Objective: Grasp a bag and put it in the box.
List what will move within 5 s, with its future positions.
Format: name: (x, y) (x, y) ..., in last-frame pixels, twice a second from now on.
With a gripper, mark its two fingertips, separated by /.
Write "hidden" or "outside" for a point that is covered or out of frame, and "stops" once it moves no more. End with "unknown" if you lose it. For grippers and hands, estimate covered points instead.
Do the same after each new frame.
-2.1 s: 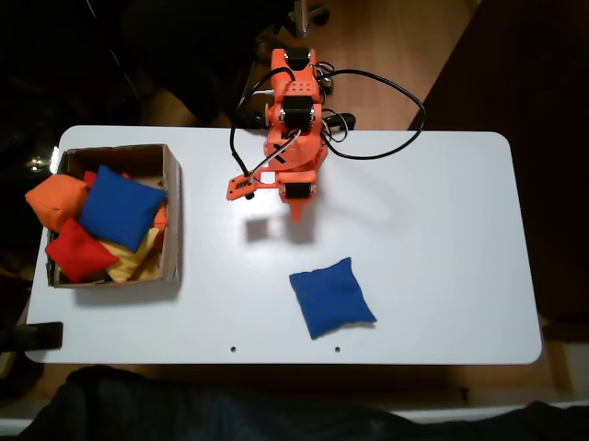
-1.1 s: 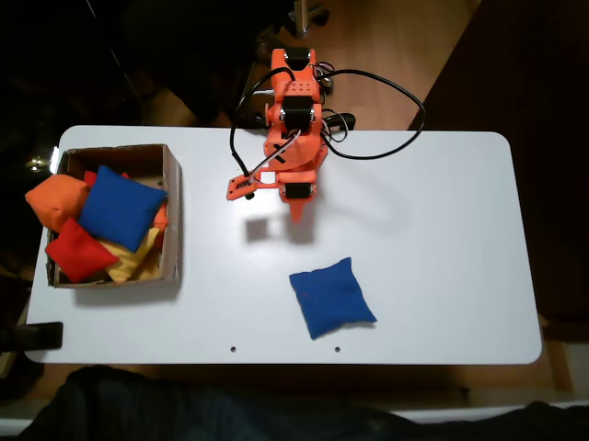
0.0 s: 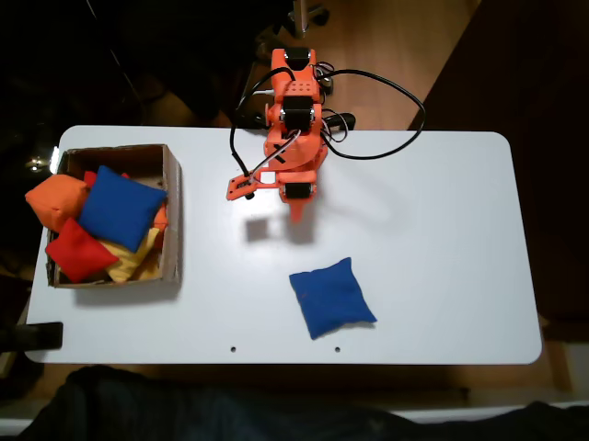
gripper: (296, 222)/(296, 222) (296, 222)/(296, 222) (296, 222)/(296, 222) (298, 227)/(298, 227) (309, 233)/(309, 233) (317, 240)/(317, 241) (322, 251)/(322, 251) (326, 261)/(326, 261) (331, 270)/(331, 270) (335, 279)/(335, 279) (337, 285)/(337, 285)

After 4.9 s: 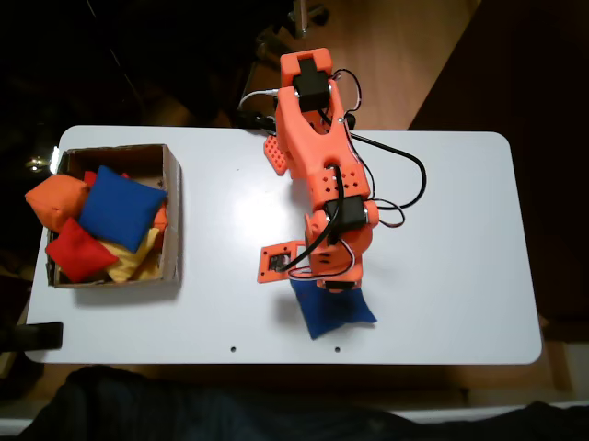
gripper: (337, 285)/(337, 285) (334, 284)/(334, 285) (328, 288)/(328, 288) (326, 285)/(333, 303) (319, 278)/(335, 321) (320, 269)/(339, 317) (320, 264)/(338, 313) (320, 268)/(339, 316) (323, 274)/(343, 325) (321, 271)/(341, 328) (318, 264)/(340, 321)

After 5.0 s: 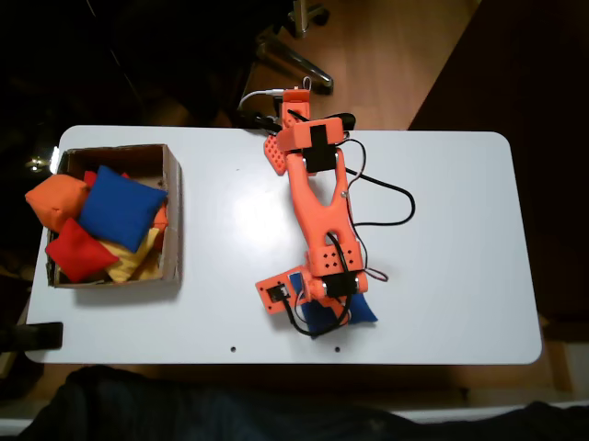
blue bean bag: (331, 298) (331, 298) (331, 298) (332, 298) (333, 294) (334, 286) (335, 277) (335, 269) (319, 256) (285, 240) (237, 220)
gripper: (318, 264)/(340, 321) (319, 269)/(341, 325) (319, 271)/(341, 326) (320, 272)/(341, 321) (323, 271)/(338, 301) (327, 268)/(335, 283) (331, 263)/(337, 274) (336, 257)/(343, 270) (321, 245)/(327, 259) (288, 233)/(291, 246) (243, 219)/(240, 231)

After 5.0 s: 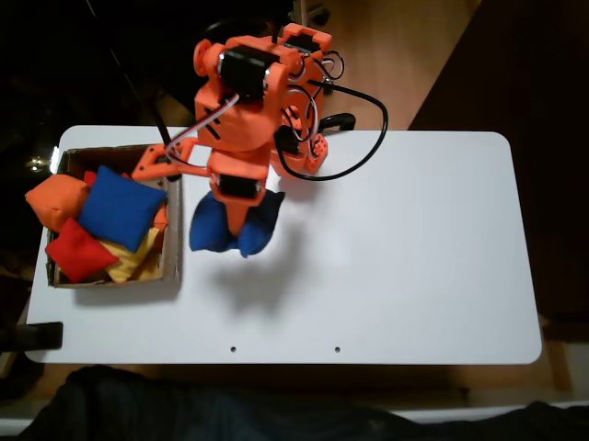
blue bean bag: (237, 220) (177, 189) (129, 162) (93, 154) (60, 151) (54, 157) (57, 163) (61, 170) (67, 166) (72, 161) (79, 163)
gripper: (243, 219)/(240, 231) (189, 191)/(179, 200) (142, 168)/(127, 174) (103, 152)/(85, 155) (73, 154)/(53, 156) (71, 163)/(51, 166) (72, 164)/(52, 168) (73, 173)/(54, 177) (73, 169)/(55, 173) (82, 162)/(66, 166) (91, 165)/(76, 170)

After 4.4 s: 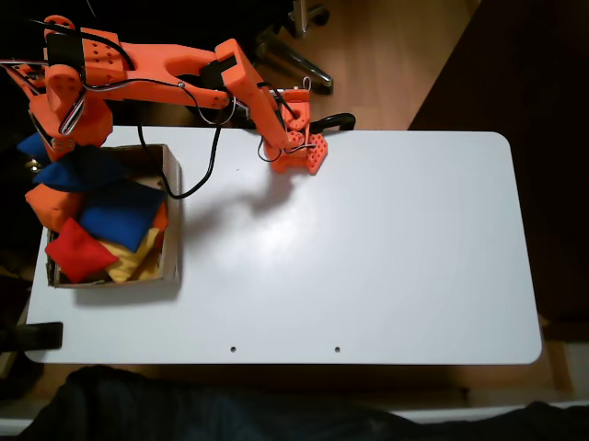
blue bean bag: (71, 161) (77, 163) (84, 165) (88, 167) (90, 170) (93, 173) (95, 175) (97, 175) (102, 183) (93, 177) (88, 170)
gripper: (80, 161)/(63, 165) (90, 164)/(74, 169) (100, 169)/(86, 175) (105, 175)/(92, 181) (107, 179)/(94, 185) (108, 182)/(95, 188) (116, 184)/(104, 191) (116, 184)/(104, 191) (116, 186)/(104, 193) (99, 177)/(85, 182) (96, 169)/(82, 174)

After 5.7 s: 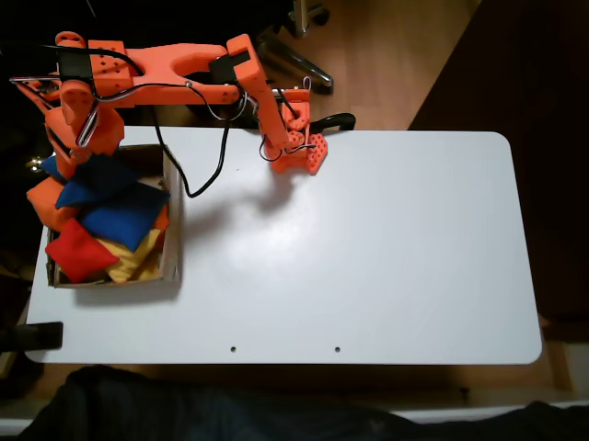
gripper: (98, 172)/(71, 183) (110, 178)/(78, 192) (117, 183)/(81, 199) (123, 184)/(66, 209) (143, 185)/(68, 212) (196, 185)/(142, 200) (241, 188)/(201, 184) (277, 211)/(249, 218) (293, 220)/(274, 234) (295, 232)/(286, 245) (295, 239)/(293, 244)

